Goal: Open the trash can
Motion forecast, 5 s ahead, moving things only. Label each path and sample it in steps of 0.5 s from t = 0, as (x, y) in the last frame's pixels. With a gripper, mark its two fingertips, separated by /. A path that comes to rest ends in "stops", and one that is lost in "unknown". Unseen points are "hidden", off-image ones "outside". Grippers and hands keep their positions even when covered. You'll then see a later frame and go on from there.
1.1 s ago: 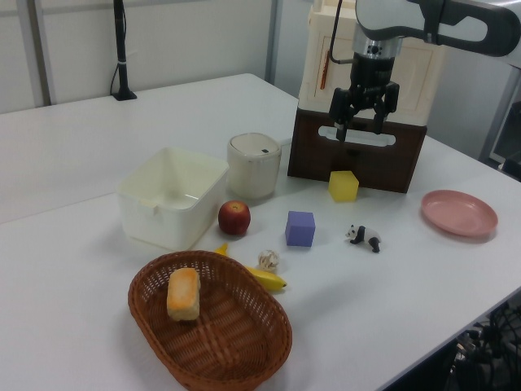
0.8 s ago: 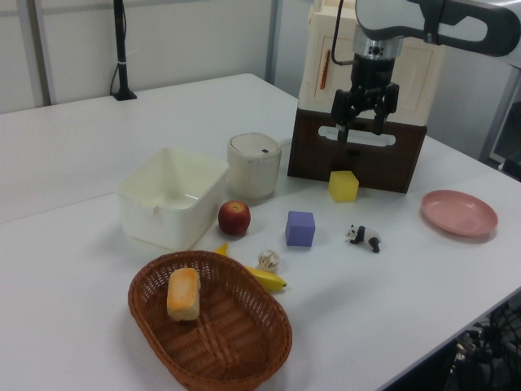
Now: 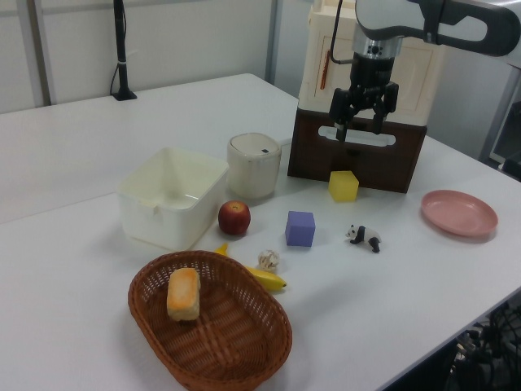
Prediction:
gripper: (374, 133)/(342, 140) (374, 134)/(342, 141) (361, 144)/(352, 146) (346, 137)/(346, 137) (307, 131)/(307, 131) (288, 122)/(287, 122) (276, 133)/(276, 133) (267, 136)/(267, 136) (264, 143)/(264, 143) (264, 148)/(264, 148) (263, 148)/(263, 148)

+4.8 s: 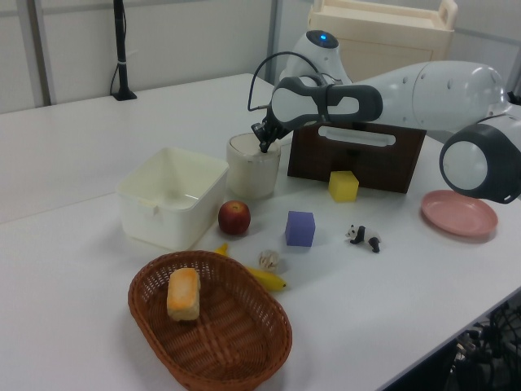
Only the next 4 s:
gripper: (263, 148)/(263, 148) (263, 149)/(263, 149) (263, 148)/(262, 149) (276, 110)/(275, 111) (318, 118)/(316, 119) (352, 131)/(324, 137) (360, 124)/(325, 131) (353, 128)/(319, 137) (359, 130)/(324, 138)

